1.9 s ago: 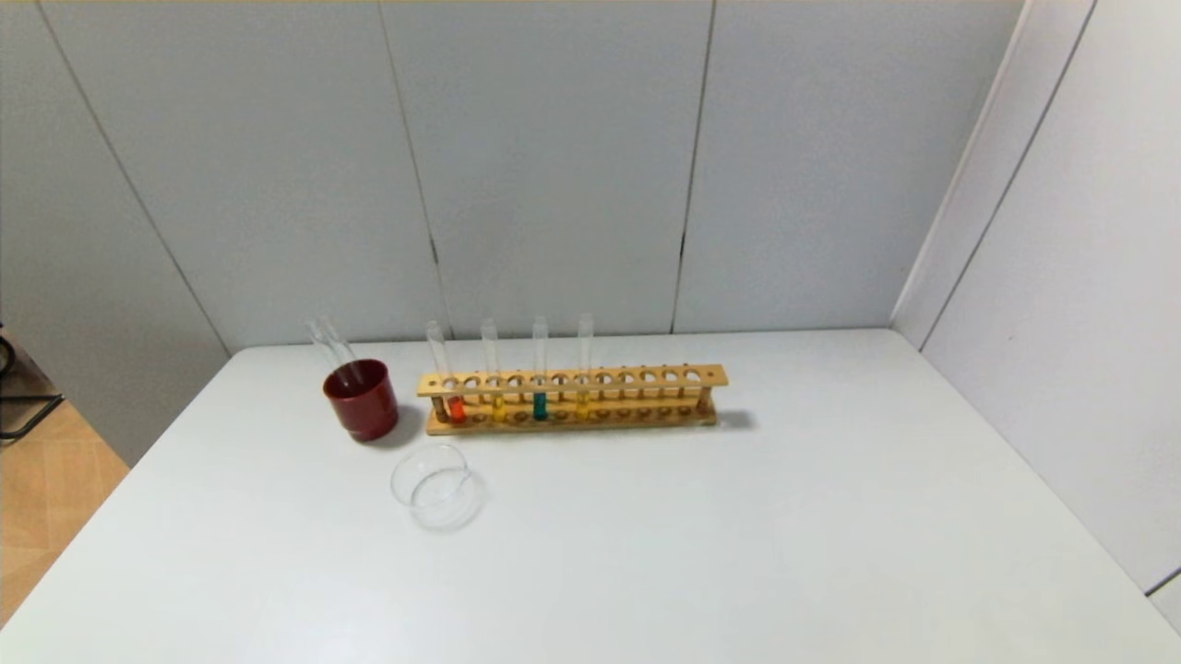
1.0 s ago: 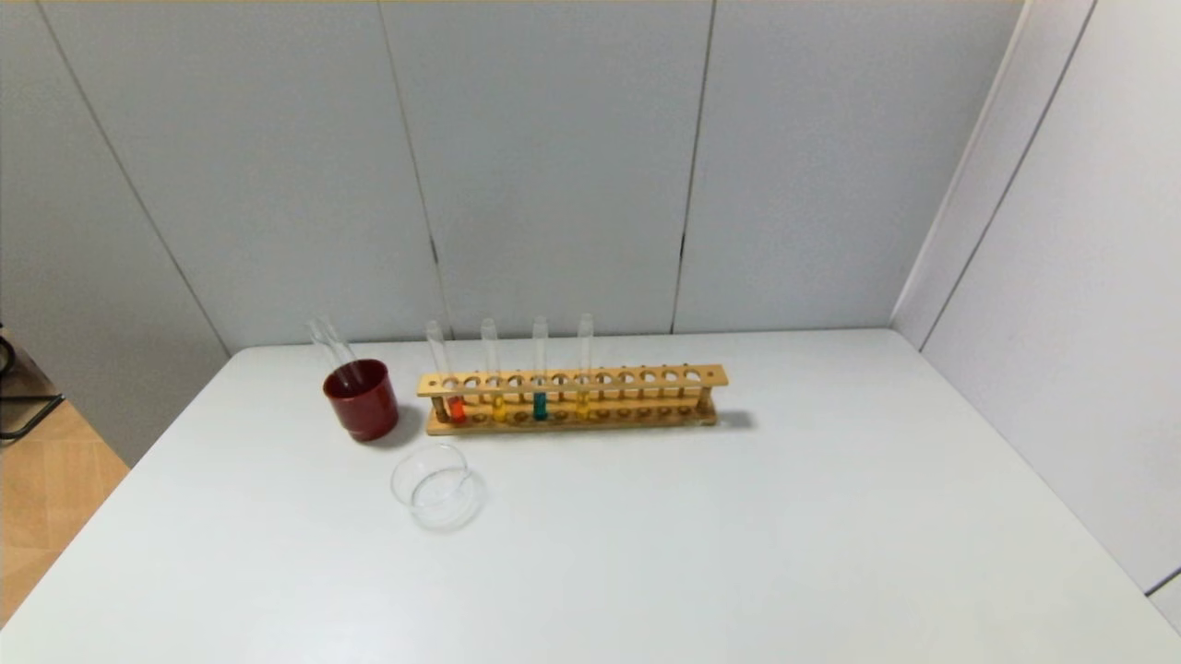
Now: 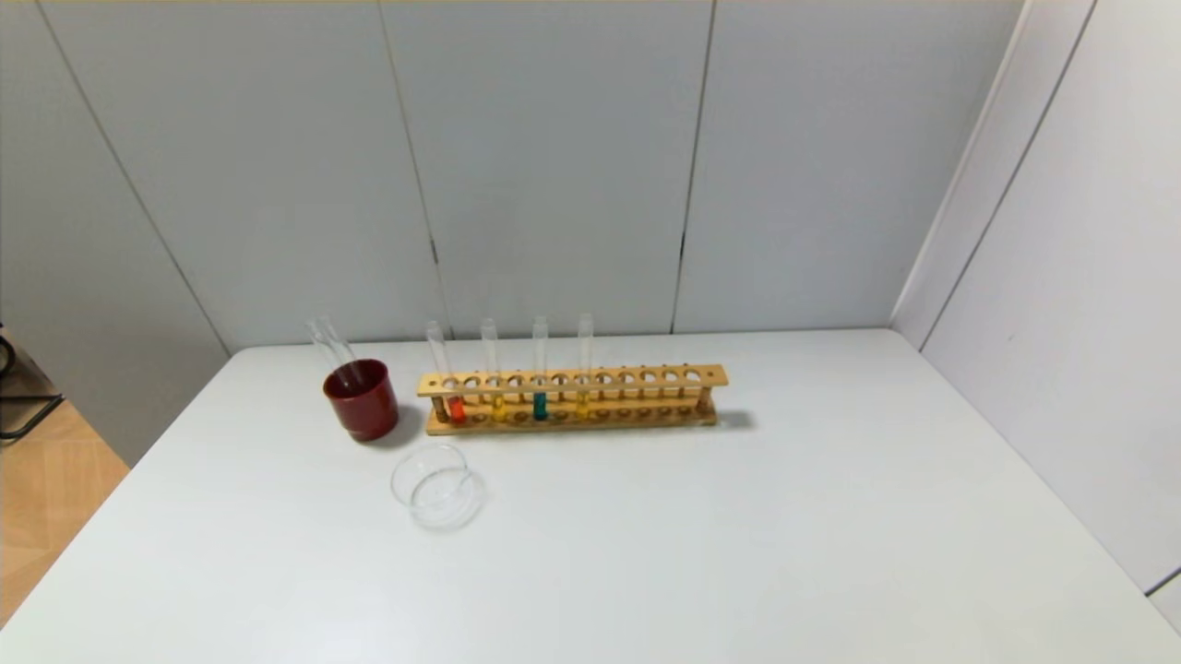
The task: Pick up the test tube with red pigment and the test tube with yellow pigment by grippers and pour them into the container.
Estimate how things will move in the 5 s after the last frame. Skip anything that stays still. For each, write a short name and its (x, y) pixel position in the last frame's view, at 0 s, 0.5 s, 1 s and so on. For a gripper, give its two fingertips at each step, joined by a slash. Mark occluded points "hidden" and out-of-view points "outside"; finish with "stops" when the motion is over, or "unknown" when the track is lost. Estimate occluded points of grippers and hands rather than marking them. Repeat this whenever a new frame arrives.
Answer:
robot's left gripper: outside outside (134, 350)/(217, 407) (296, 321)/(380, 349) (356, 332)/(433, 353) (385, 352)/(455, 370) (394, 365)/(461, 382) (407, 362)/(472, 376) (408, 355)/(470, 367) (415, 354)/(475, 366) (421, 352)/(481, 363)

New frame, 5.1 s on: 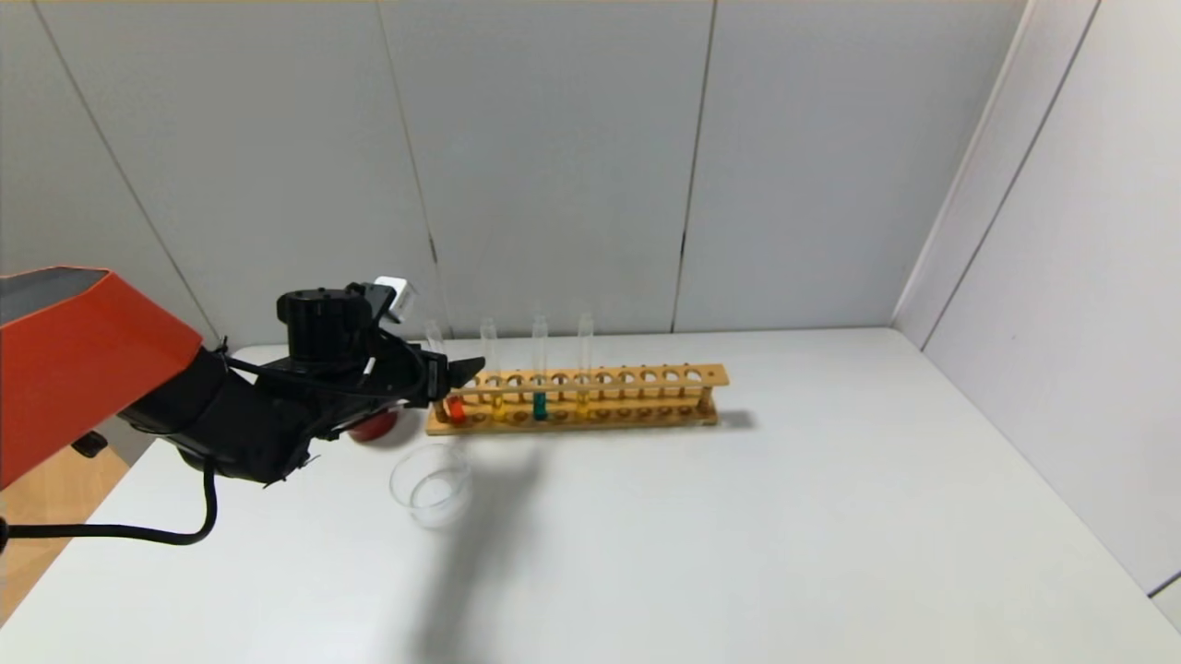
test tube with red pigment: (445, 373) (446, 373) (448, 368) (441, 341) (419, 298) (326, 281) (264, 345) (270, 412) (284, 419) (287, 431) (306, 437)
robot's left gripper: (423, 352)/(482, 363) (445, 358)/(466, 362) (450, 359)/(460, 360) (444, 323)/(454, 324) (419, 270)/(430, 272) (322, 264)/(335, 269) (271, 328)/(284, 336) (281, 395)/(293, 405) (308, 397)/(318, 408) (309, 412)/(316, 423) (327, 415)/(332, 428)

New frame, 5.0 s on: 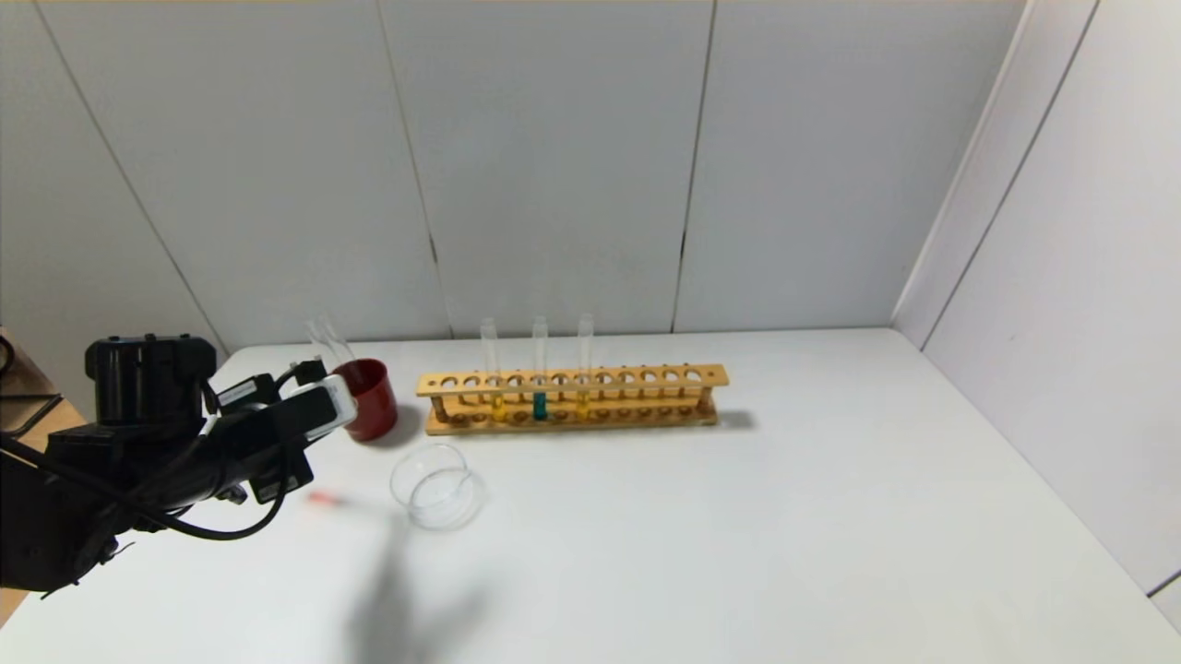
test tube with red pigment: (306, 437) (327, 443) (340, 446) (341, 448) (343, 458) (354, 461) (357, 450) (366, 443) (379, 440) stops
robot's left gripper: (327, 415)/(332, 428) (343, 418)/(346, 431) (350, 423)/(352, 437) (351, 425)/(352, 438) (343, 437)/(342, 450) (354, 447)/(352, 460) (359, 444)/(357, 457) (367, 438)/(364, 451) (376, 438)/(373, 450) (385, 429)/(382, 441) (385, 429)/(381, 440)

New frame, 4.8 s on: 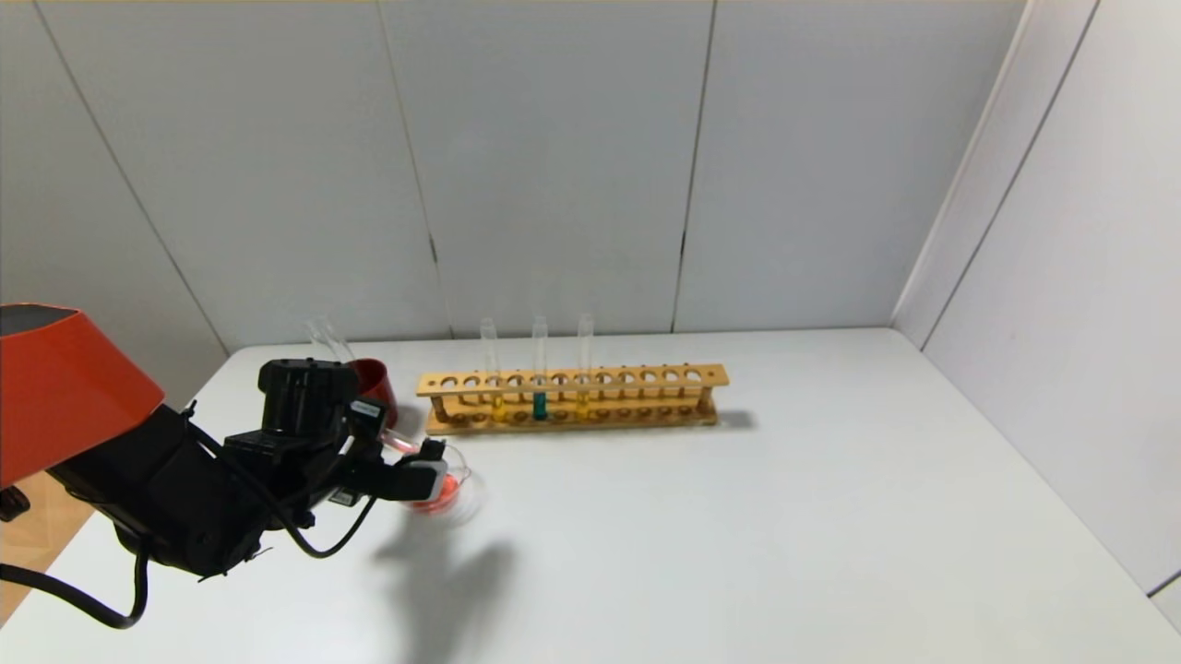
test tube with red pigment: (386, 435) (382, 430) (381, 425) (381, 419) (378, 416) (373, 411) (366, 404) (358, 399) stops
robot's left gripper: (385, 429)/(382, 441) (380, 422)/(376, 433) (381, 418)/(376, 429) (383, 412)/(377, 422) (389, 413)/(382, 423) (384, 414)/(376, 425) (383, 417)/(375, 427) (379, 416)/(371, 426) stops

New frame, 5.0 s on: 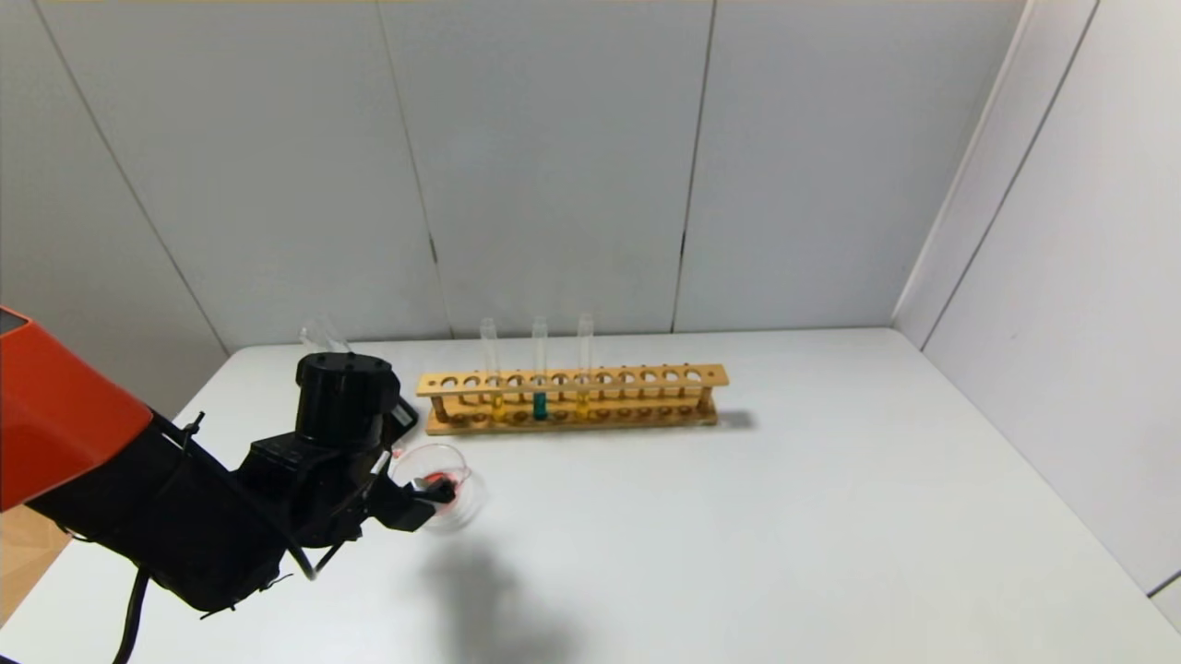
test tube with red pigment: (352, 393) (349, 385) (347, 378) (348, 384) (350, 391) (364, 387) (366, 363) (351, 332) (336, 312) (331, 317) (338, 328)
robot's left gripper: (379, 411)/(369, 419) (376, 402)/(364, 410) (376, 400)/(365, 409) (380, 398)/(370, 407) (380, 398)/(378, 410) (380, 380)/(390, 390) (365, 339)/(379, 342) (357, 319)/(371, 321) (327, 291)/(340, 293) (332, 301)/(345, 302) (337, 311)/(349, 313)

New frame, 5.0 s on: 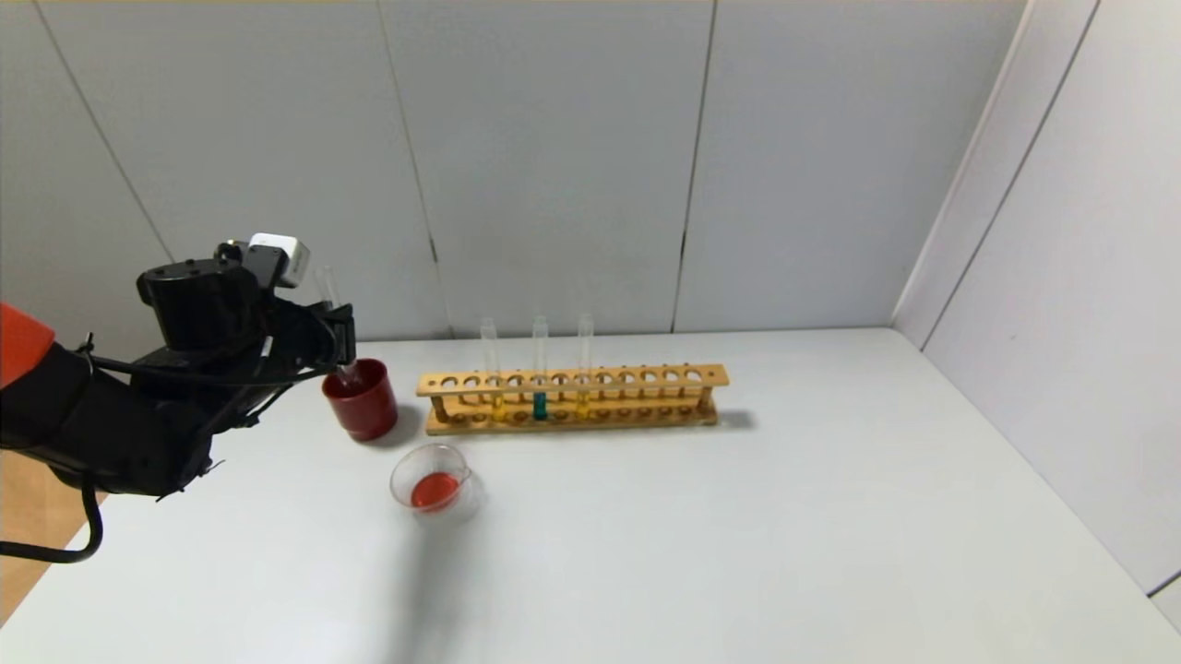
test tube with red pigment: (338, 328) (352, 345) (358, 355) (367, 363) stops
robot's left gripper: (337, 311)/(349, 313) (353, 327)/(364, 328) (356, 334)/(368, 335) (336, 333)/(386, 339) (313, 304)/(390, 314) (281, 278)/(365, 293) (264, 327)/(349, 346) (269, 325)/(350, 342) (313, 317)/(386, 336) (378, 340)/(438, 365) (428, 349)/(483, 377)

